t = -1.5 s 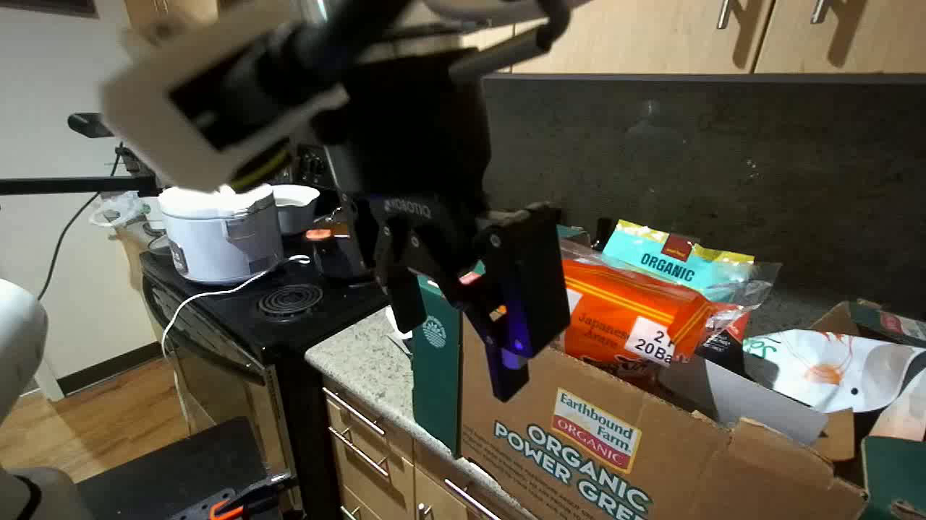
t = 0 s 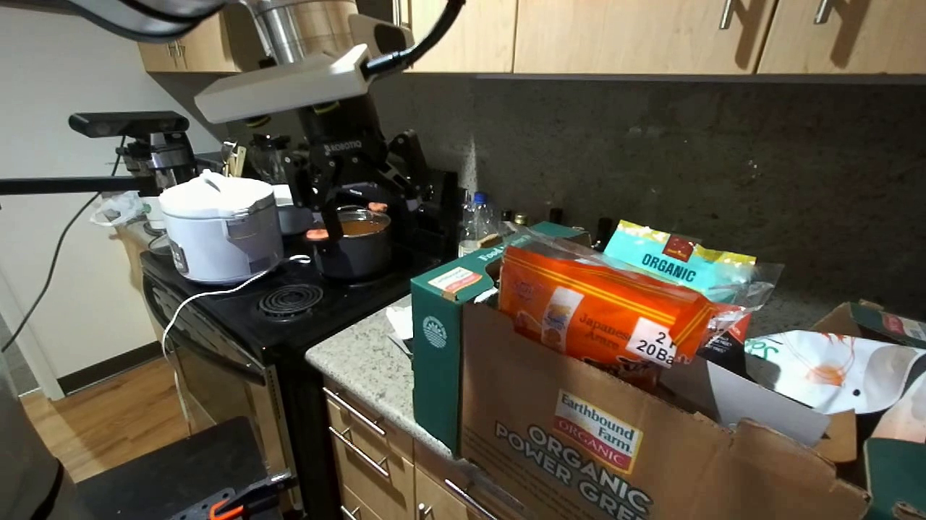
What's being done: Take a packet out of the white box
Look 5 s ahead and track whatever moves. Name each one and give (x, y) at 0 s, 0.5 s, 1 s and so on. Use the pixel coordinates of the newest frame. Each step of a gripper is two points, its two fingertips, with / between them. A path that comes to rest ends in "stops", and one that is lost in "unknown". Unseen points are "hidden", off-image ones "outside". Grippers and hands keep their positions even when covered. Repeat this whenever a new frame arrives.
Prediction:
gripper: (413, 229)/(344, 238) (408, 233)/(340, 242) (400, 226)/(335, 234) (370, 189)/(312, 201) (380, 215)/(331, 227) (387, 240)/(341, 250) (386, 239)/(341, 249) (365, 265)/(327, 274) (337, 299)/(324, 302) (339, 324)/(339, 324) (340, 333)/(339, 333)

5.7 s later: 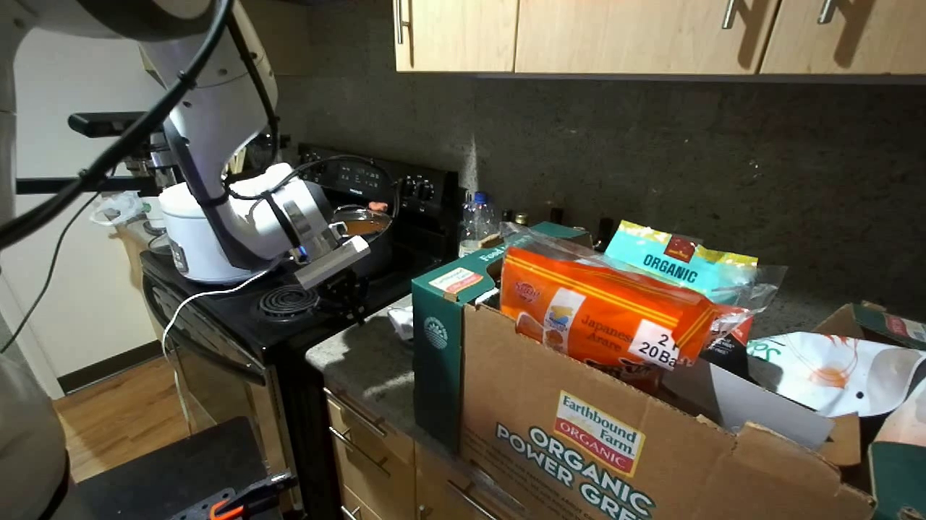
gripper: (361, 321)/(361, 321) (353, 325)/(353, 326) (361, 334)/(361, 335) (370, 341)/(370, 341) (382, 335)/(381, 335) (397, 331)/(396, 331) (402, 324)/(402, 325) (409, 311)/(409, 312) (421, 307)/(421, 308) (423, 316)/(423, 317) (423, 317)/(423, 318)

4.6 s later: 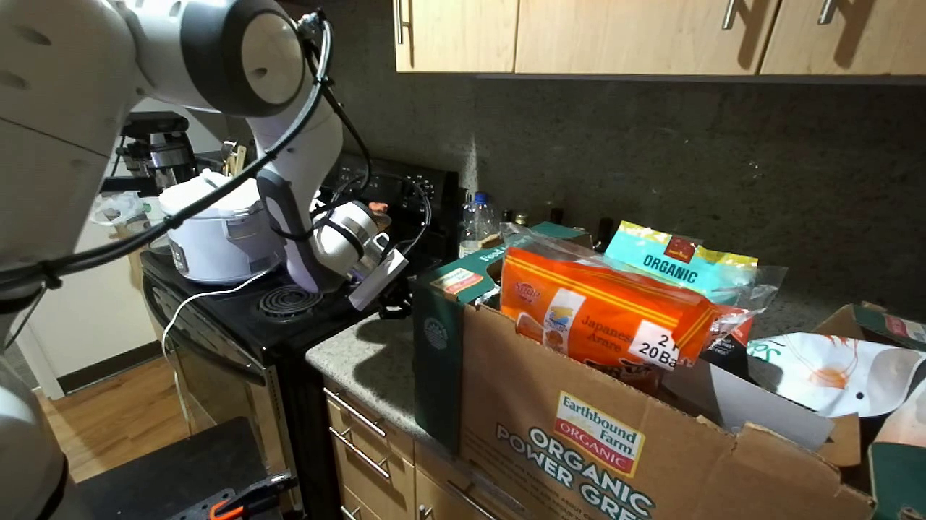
gripper: (424, 317)/(423, 317) (422, 318)/(422, 319) (421, 324)/(417, 328) (419, 327)/(416, 330) (412, 338)/(411, 339) (418, 332)/(410, 340) (423, 326)/(410, 338) (422, 327)/(414, 335) stops

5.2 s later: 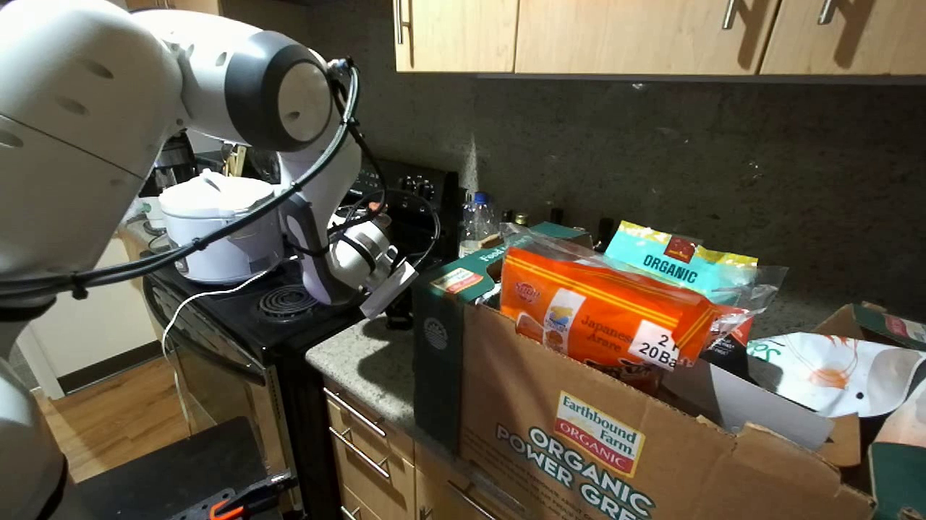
dark brown packet: hidden hidden hidden hidden hidden hidden (409, 326) (404, 321) (397, 308) stops
gripper: (429, 327)/(427, 329) (429, 329)/(429, 329) (432, 326)/(422, 337) (431, 331)/(428, 334) (430, 333)/(430, 333) (410, 326)/(410, 326) (384, 321)/(384, 321) (380, 302)/(379, 302) (380, 275)/(380, 275) (381, 264)/(381, 264) (382, 274)/(382, 274)

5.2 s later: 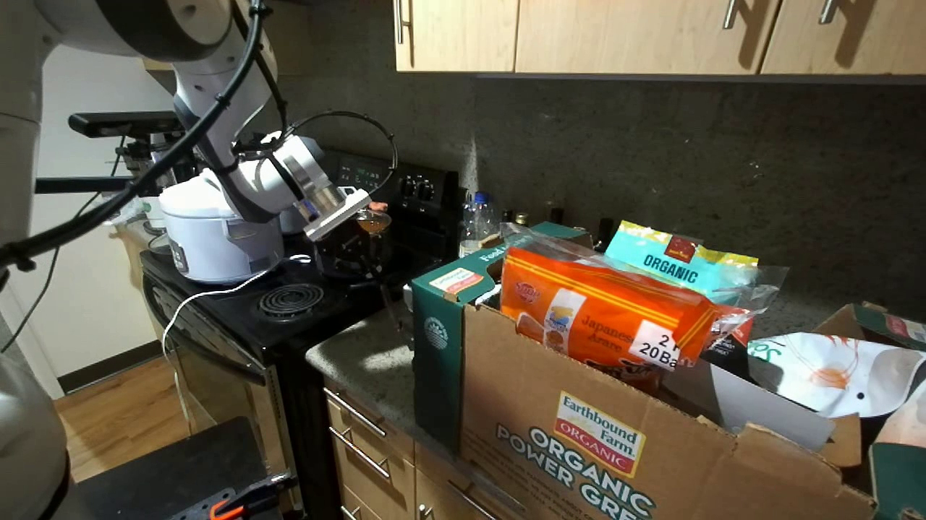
dark brown packet: (394, 311) (380, 332) (391, 341) (407, 328) (411, 328) (400, 335) (389, 337) (379, 341) stops
gripper: (382, 282)/(381, 282) (379, 304)/(379, 305) (388, 314)/(388, 314) (411, 312)/(411, 312) (414, 319)/(413, 319) (392, 331)/(391, 331) (367, 335)/(367, 335) (356, 342)/(356, 342) (351, 346)/(351, 346) (359, 335)/(343, 345) (354, 311)/(327, 326)

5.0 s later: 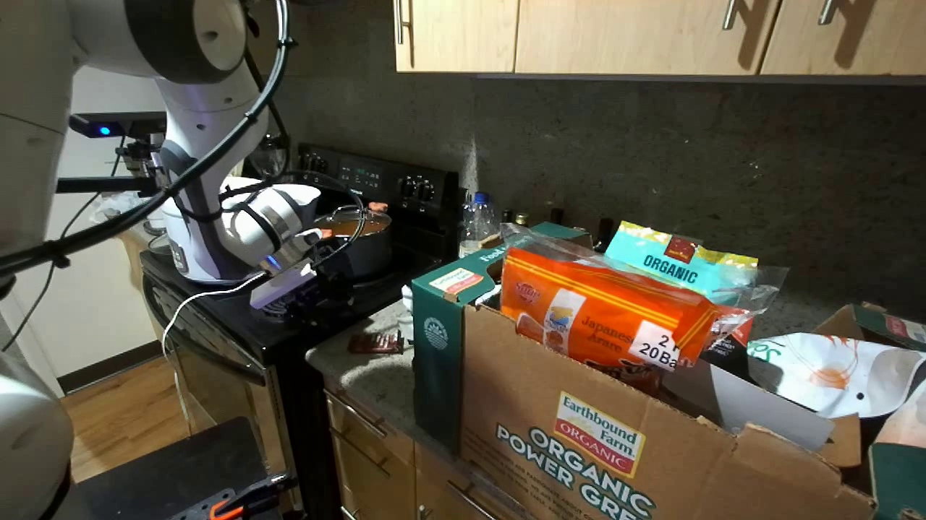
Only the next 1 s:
gripper: (354, 311)/(327, 326) (347, 290)/(315, 308) (343, 274)/(309, 293)

